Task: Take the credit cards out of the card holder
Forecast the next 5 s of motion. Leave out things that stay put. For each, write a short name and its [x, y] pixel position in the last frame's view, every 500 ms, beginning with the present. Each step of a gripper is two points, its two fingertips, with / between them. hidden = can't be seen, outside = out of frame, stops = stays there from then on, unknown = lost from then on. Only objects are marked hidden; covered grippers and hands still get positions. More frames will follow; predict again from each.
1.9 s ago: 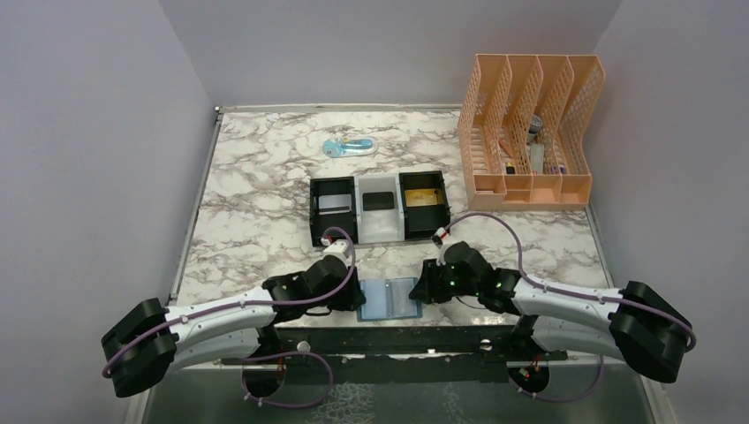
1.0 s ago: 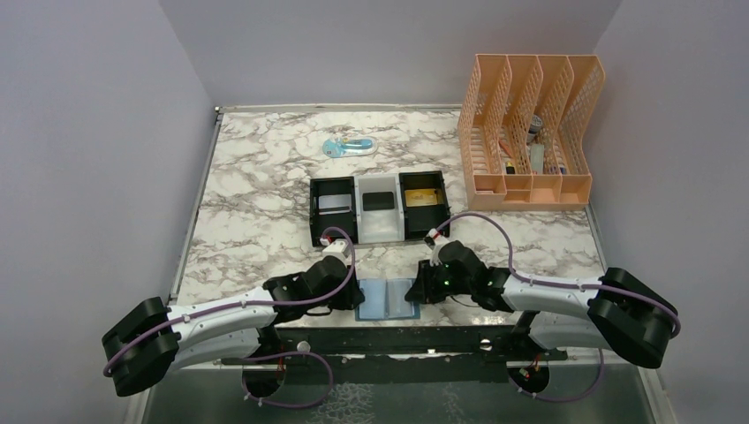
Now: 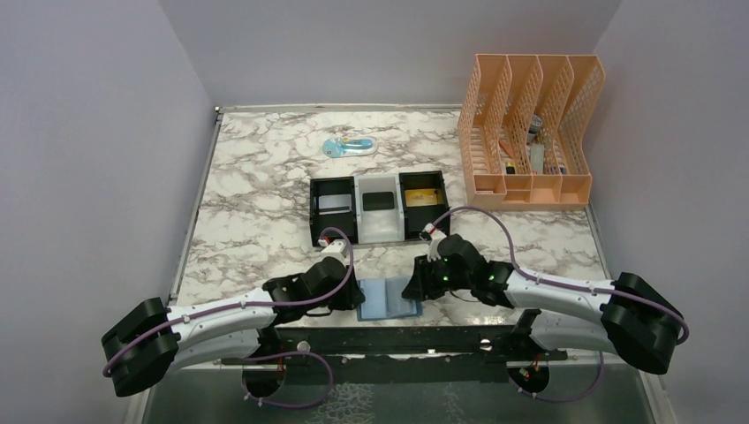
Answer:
robot's right gripper: [403, 294]/[408, 292] [404, 293]/[409, 291] [401, 297]/[407, 294] [393, 293]/[399, 289] [369, 290]/[375, 286] [380, 293]/[386, 290] [382, 295]/[388, 293] [384, 293]/[390, 292] [383, 297]/[387, 295] [381, 298]/[382, 298] [386, 298]/[392, 297]

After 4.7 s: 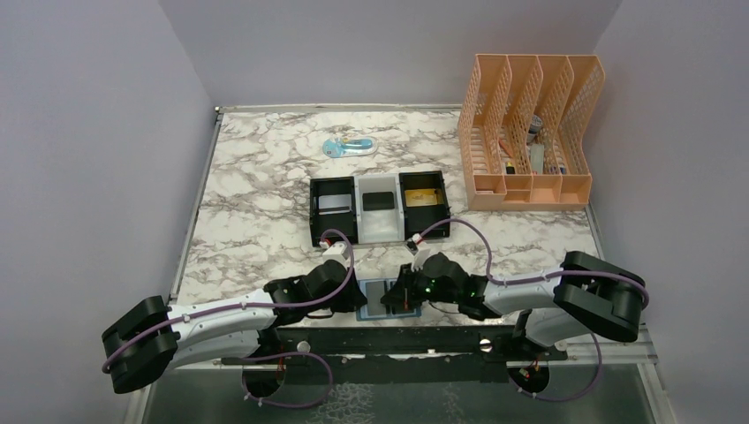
black credit card: [376, 299] [378, 298] [380, 298] [380, 299] [386, 296] [390, 294] [390, 295] [391, 295] [402, 276] [401, 250] [382, 213]
robot's left gripper: [361, 299]/[366, 299] [361, 299]/[366, 299] [361, 299]/[364, 299] [362, 297]/[365, 297] [360, 297]/[363, 297] [356, 295]/[365, 295] [378, 292]/[383, 292] [381, 296]/[383, 297] [376, 295]/[379, 295] [361, 266]/[379, 269] [325, 248]/[353, 247]
robot's right gripper: [382, 298]/[383, 298] [382, 297]/[389, 296] [387, 295]/[388, 295] [389, 299]/[390, 298] [397, 292]/[397, 292] [401, 295]/[401, 295] [401, 295]/[401, 295] [398, 295]/[400, 295] [398, 287]/[399, 287] [412, 248]/[413, 247] [384, 200]/[385, 199]

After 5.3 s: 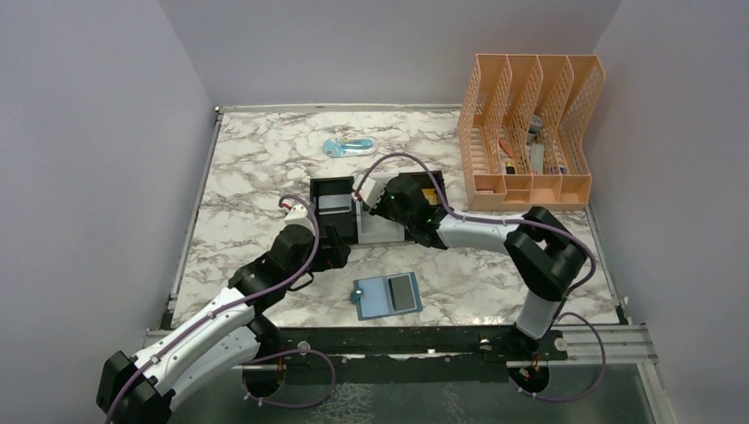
robot's left gripper: [320, 250]/[348, 247] [318, 252]/[347, 249] [317, 254]/[346, 252] [333, 259]/[359, 259] [373, 278]/[391, 280] [384, 286]/[398, 287] [388, 288]/[401, 289] [387, 291]/[396, 291] [390, 293]/[392, 293] stops
robot's right gripper: [381, 196]/[382, 194] [377, 195]/[378, 194] [376, 204]/[377, 194] [375, 198]/[381, 184] [403, 257]/[410, 256] [405, 279]/[411, 278] [407, 287]/[411, 286] stops

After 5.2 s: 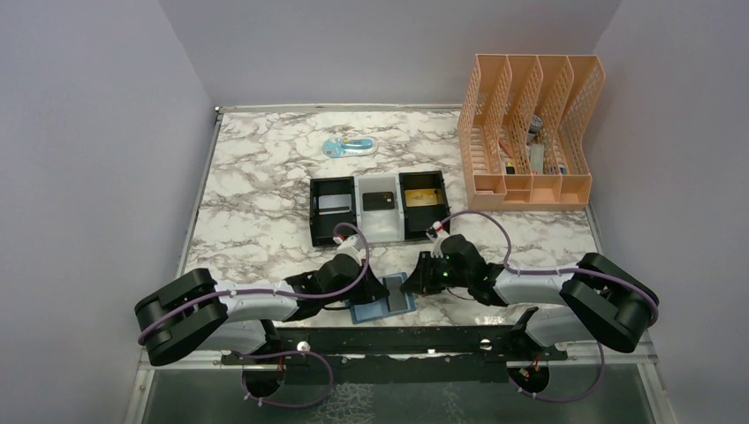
black credit card: [394, 294] [393, 294] [392, 294] [389, 294] [387, 294] [384, 294] [383, 294] [380, 292] [370, 287] [369, 274] [373, 267]
robot's left gripper: [388, 291]/[389, 291] [385, 292]/[387, 292] [384, 292]/[386, 292] [381, 291]/[381, 291] [379, 291]/[380, 291] [378, 291]/[378, 291] [377, 291]/[383, 290] [380, 290]/[380, 290] [369, 286]/[369, 286] [373, 280]/[373, 280] [372, 265]/[372, 265]
robot's right gripper: [402, 287]/[406, 287] [402, 287]/[405, 287] [401, 287]/[404, 287] [401, 287]/[404, 287] [402, 289]/[406, 288] [392, 293]/[395, 292] [390, 292]/[393, 292] [390, 291]/[393, 291] [401, 288]/[408, 287] [393, 288]/[407, 285] [407, 270]/[419, 267]

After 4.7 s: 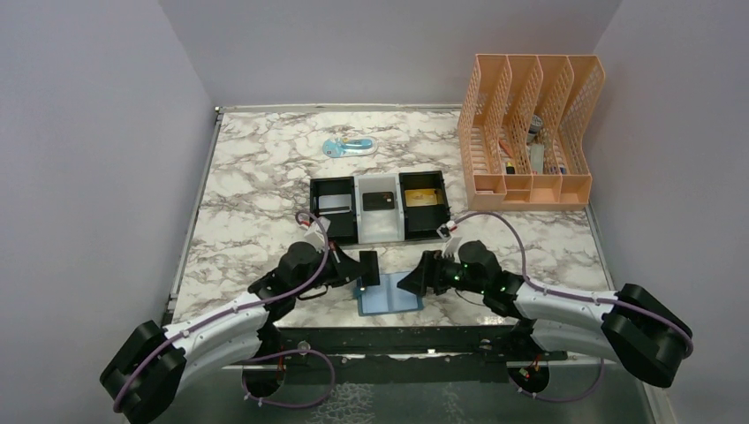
black credit card: [369, 268] [377, 266] [381, 268] [384, 276] [385, 278] [392, 271] [398, 247] [388, 220] [377, 205] hidden hidden
robot's left gripper: [368, 267]/[368, 267] [375, 265]/[375, 265] [378, 268]/[378, 268] [382, 276]/[382, 276] [382, 277]/[382, 277] [375, 276]/[380, 279] [334, 253]/[360, 253] [294, 232]/[331, 232] [268, 229]/[304, 223] stops
robot's right gripper: [399, 283]/[414, 279] [401, 270]/[410, 265] [389, 272]/[389, 268] [387, 275]/[387, 273] [387, 281]/[387, 280] [396, 272]/[396, 271] [402, 246]/[403, 245] [387, 218]/[388, 217] [379, 194]/[380, 193] stops

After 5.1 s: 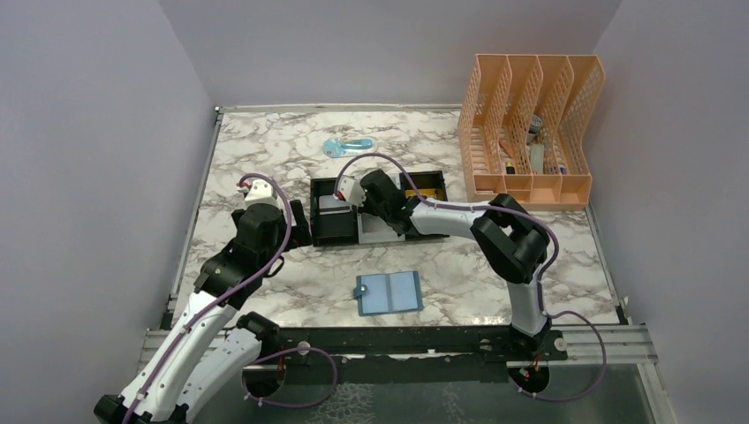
robot's left gripper: [269, 228]/[305, 223] [269, 227]/[305, 222] [269, 228]/[305, 222] [282, 227]/[317, 226] [349, 269]/[371, 275] [360, 295]/[383, 301] [364, 297]/[380, 301] [371, 296]/[384, 298] [372, 294]/[387, 297] [374, 292]/[390, 292] [385, 288]/[391, 288]
robot's right gripper: [379, 197]/[380, 194] [379, 204]/[382, 195] [379, 205]/[382, 195] [389, 211]/[401, 205] [406, 264]/[415, 262] [411, 285]/[420, 284] [412, 292]/[417, 291] [409, 290]/[410, 290] [411, 281]/[412, 281] stops

